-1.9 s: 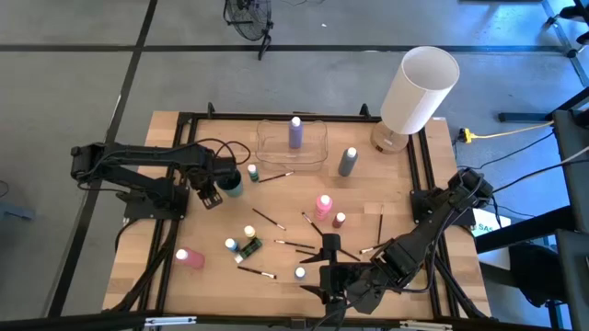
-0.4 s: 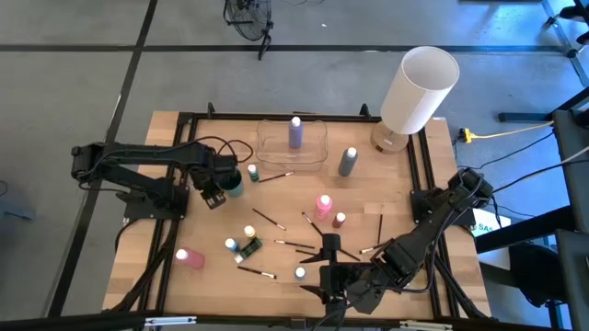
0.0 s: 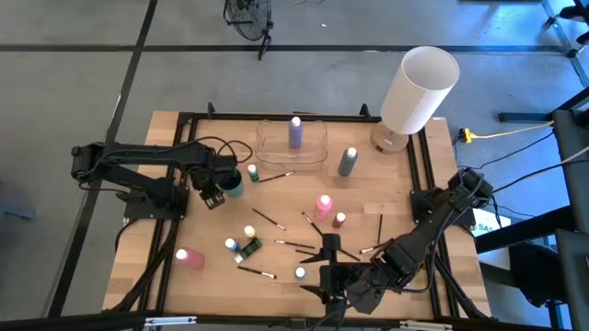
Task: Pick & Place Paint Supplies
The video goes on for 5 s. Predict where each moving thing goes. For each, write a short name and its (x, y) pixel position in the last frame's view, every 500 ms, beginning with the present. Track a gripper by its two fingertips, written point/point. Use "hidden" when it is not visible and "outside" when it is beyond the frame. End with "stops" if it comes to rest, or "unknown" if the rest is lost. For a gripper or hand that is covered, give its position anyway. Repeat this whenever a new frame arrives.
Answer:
small yellow paint bottle with white cap: hidden hidden (215, 201) (226, 204) (238, 194) (263, 181) (272, 156) (275, 140) hidden hidden hidden
robot's left gripper: (206, 190)/(210, 195) (201, 193)/(204, 198) (205, 200)/(207, 206) (216, 204)/(218, 210) (226, 191)/(228, 197) (251, 176)/(252, 183) (261, 151)/(263, 158) (264, 136)/(265, 142) (264, 137)/(265, 143) (263, 141)/(264, 146) (261, 144)/(262, 149)
robot's right gripper: (301, 286)/(301, 263) (301, 286)/(301, 263) (301, 286)/(301, 263) (301, 286)/(301, 263) (300, 286)/(300, 263) (301, 294)/(300, 270) (317, 254)/(325, 233) (319, 236)/(327, 216) (321, 226)/(330, 207) stops

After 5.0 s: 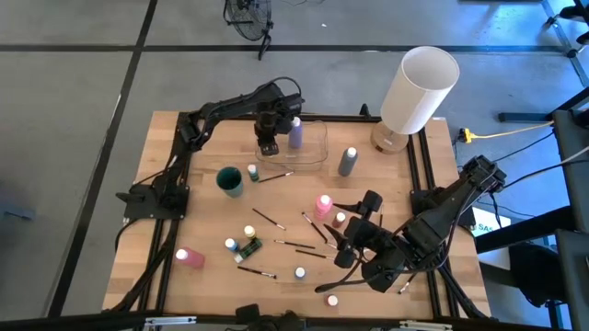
robot's left gripper: (261, 144)/(262, 149) (261, 147)/(262, 152) (262, 148)/(263, 154) (261, 147)/(262, 153) (262, 149)/(263, 155) (264, 148)/(265, 154) (263, 143)/(265, 150) (259, 138)/(260, 145) (249, 142)/(251, 150) (251, 163)/(251, 174) (258, 189)/(253, 208)
robot's right gripper: (325, 224)/(334, 205) (325, 224)/(335, 205) (325, 224)/(335, 205) (326, 224)/(336, 205) (326, 223)/(336, 204) (326, 223)/(336, 204) (326, 223)/(336, 205) (327, 229)/(335, 210) (324, 247)/(330, 227) (320, 271)/(321, 249) (320, 272)/(321, 250)

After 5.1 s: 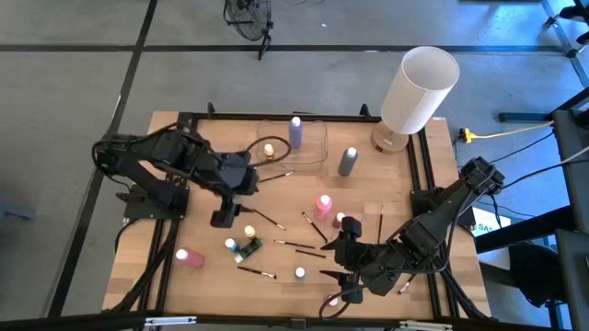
robot's left gripper: (257, 193)/(252, 212) (252, 212)/(248, 232) (237, 229)/(236, 253) (231, 240)/(231, 263) (235, 245)/(235, 267) stops
robot's right gripper: (320, 271)/(321, 250) (318, 266)/(319, 245) (321, 279)/(319, 258) (352, 258)/(355, 239) (357, 255)/(359, 236) (366, 247)/(369, 230) (363, 260)/(362, 243) stops

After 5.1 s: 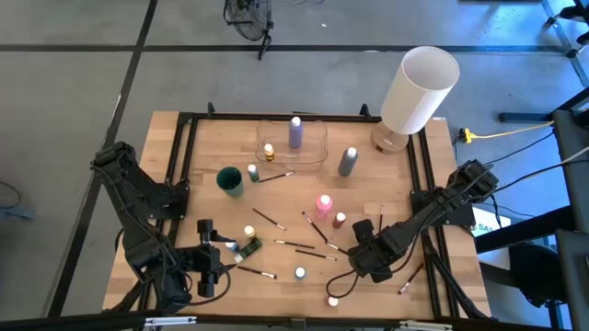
robot's left gripper: (236, 242)/(236, 264) (236, 242)/(237, 264) (236, 242)/(237, 264) (236, 242)/(236, 264) (236, 242)/(236, 264) (236, 242)/(236, 264) (236, 242)/(236, 264) (236, 242)/(237, 263) (242, 239)/(243, 260) (267, 250)/(267, 275) (286, 261)/(280, 287)
robot's right gripper: (366, 260)/(361, 245) (364, 259)/(361, 252) (362, 258)/(360, 253) (361, 257)/(360, 254) (360, 256)/(360, 256) (360, 257)/(360, 257) (364, 255)/(364, 255) (354, 250)/(354, 250) (331, 270)/(331, 270) (298, 291)/(298, 291) (286, 297)/(286, 297)

